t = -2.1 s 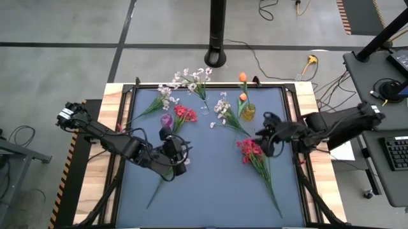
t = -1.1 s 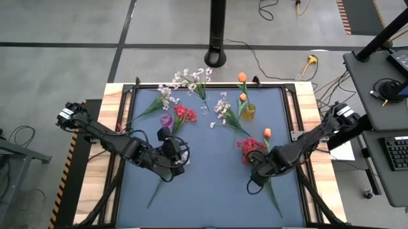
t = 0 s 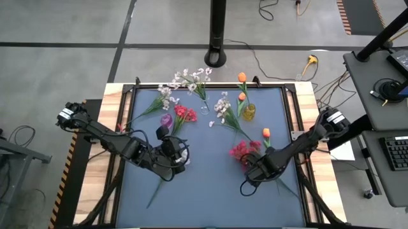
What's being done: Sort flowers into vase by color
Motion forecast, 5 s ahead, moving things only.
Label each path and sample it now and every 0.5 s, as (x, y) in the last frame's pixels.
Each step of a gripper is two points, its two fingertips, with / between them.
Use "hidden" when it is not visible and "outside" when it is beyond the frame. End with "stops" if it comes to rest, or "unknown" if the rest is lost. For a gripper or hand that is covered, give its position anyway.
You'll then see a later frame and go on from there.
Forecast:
red flower bunch: (254, 165) (251, 152) (246, 150) (240, 155) (237, 153) (234, 150) (231, 148) (227, 148) (218, 147) (199, 136) (173, 117)
robot's left gripper: (187, 141)/(189, 144) (188, 141)/(189, 144) (200, 162)/(200, 166) (205, 157)/(206, 165) (222, 149)/(223, 160) (234, 152)/(234, 163) (235, 155)/(235, 156) (232, 156)/(232, 156) (222, 155)/(222, 155) (205, 142)/(205, 142) (183, 125)/(183, 125)
robot's right gripper: (259, 168)/(259, 168) (261, 158)/(261, 157) (244, 155)/(244, 155) (233, 162)/(233, 161) (228, 153)/(228, 153) (226, 151)/(226, 151) (226, 153)/(226, 150) (231, 154)/(231, 144) (236, 153)/(236, 141) stops

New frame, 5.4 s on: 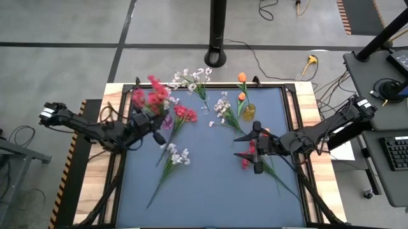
red flower bunch: (152, 102) (149, 99) (151, 99) (149, 97) (155, 102) (151, 98) (153, 90) (155, 90) (154, 91) stops
robot's left gripper: (168, 111)/(168, 111) (172, 115)/(172, 115) (174, 110)/(174, 110) (173, 107)/(173, 107) (174, 111)/(174, 111) (165, 108)/(165, 108) (166, 99)/(166, 99) (166, 100)/(166, 100) (165, 100)/(165, 100) (164, 101)/(164, 101) (164, 103)/(164, 103)
robot's right gripper: (233, 152)/(233, 141) (228, 157)/(228, 146) (214, 150)/(216, 139) (201, 138)/(201, 137) (204, 146)/(206, 139) (211, 144)/(212, 136) (210, 140)/(212, 132) stops

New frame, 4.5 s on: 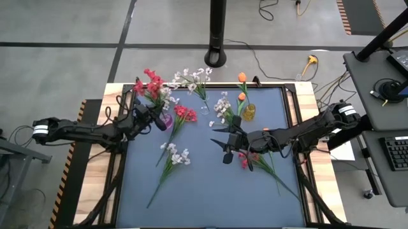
red flower bunch: (152, 92) (152, 93) (148, 91) (151, 91) (155, 94) (156, 98) (155, 104) (155, 112) (156, 116) stops
robot's left gripper: (164, 101)/(164, 101) (164, 103)/(164, 103) (163, 101)/(163, 101) (164, 101)/(164, 101) (166, 104)/(166, 104) (167, 105)/(167, 105) (165, 104)/(168, 107) (164, 105)/(171, 112) (162, 106)/(170, 114) (161, 107)/(169, 116) (157, 109)/(165, 119)
robot's right gripper: (211, 138)/(212, 131) (211, 138)/(212, 130) (195, 135)/(196, 129) (192, 132)/(192, 130) (194, 132)/(194, 129) (194, 134)/(195, 128) stops

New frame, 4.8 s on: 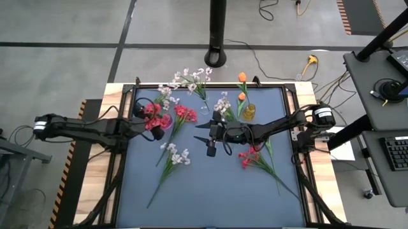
red flower bunch: (157, 118) (156, 120) (154, 120) (153, 120) (152, 121) (151, 121) (147, 122) (144, 121) stops
robot's left gripper: (158, 108)/(166, 118) (156, 111)/(163, 122) (155, 112)/(162, 122) (151, 115)/(159, 125) (149, 118)/(157, 127) (141, 118)/(148, 127) (135, 116)/(143, 125) (128, 108)/(136, 117) (140, 94)/(145, 106) (155, 101)/(159, 116) (156, 121)/(160, 137)
robot's right gripper: (194, 136)/(195, 127) (206, 135)/(208, 127) (238, 135)/(240, 127) (257, 133)/(261, 126) (257, 134)/(260, 127) (257, 134)/(260, 127) (257, 134)/(260, 127) (256, 134)/(259, 127) (250, 134)/(252, 127) (246, 145)/(249, 138) (246, 143)/(250, 137)

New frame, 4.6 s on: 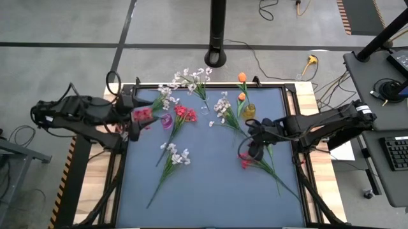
white flower bunch: (228, 116) (228, 116) (228, 116) (228, 116) (228, 116) (228, 116) (227, 116) (223, 115) (223, 120) (227, 125) (232, 128)
robot's left gripper: (154, 104)/(158, 119) (155, 124)/(159, 140) (156, 140)/(160, 157) (161, 156)/(165, 173) (174, 173)/(175, 191) (179, 169)/(182, 187) (186, 172)/(188, 189) (195, 171)/(197, 186) (202, 171)/(203, 186) (205, 161)/(207, 176) (215, 154)/(218, 169)
robot's right gripper: (249, 145)/(252, 139) (246, 144)/(249, 138) (261, 149)/(267, 144) (248, 145)/(253, 139) (239, 140)/(245, 132) (240, 133)/(245, 126) (241, 131)/(242, 130) (242, 126)/(242, 126) (247, 135)/(247, 135) (240, 143)/(240, 143) (238, 144)/(238, 144)

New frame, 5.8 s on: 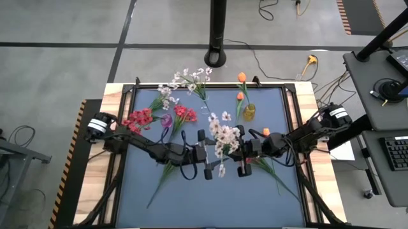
white flower bunch: (225, 140) (226, 139) (222, 144) (226, 142) (230, 139) (234, 137) (233, 120) (228, 101) (216, 76) (211, 74) (210, 73)
robot's left gripper: (226, 144)/(228, 158) (227, 147)/(228, 151) (227, 149)/(227, 150) (220, 145)/(220, 145) (218, 143)/(218, 143) (218, 142)/(218, 143) (211, 142)/(214, 153) (184, 134)/(186, 148) (161, 113)/(165, 127) (157, 106)/(162, 119) (158, 107)/(163, 120)
robot's right gripper: (221, 151)/(221, 151) (221, 151)/(221, 151) (220, 152)/(220, 151) (223, 152)/(223, 143) (217, 150)/(217, 139) (217, 143)/(217, 143) (220, 139)/(220, 139) (216, 109)/(216, 109) (206, 89)/(206, 89) (205, 82)/(205, 82) (202, 84)/(202, 84)

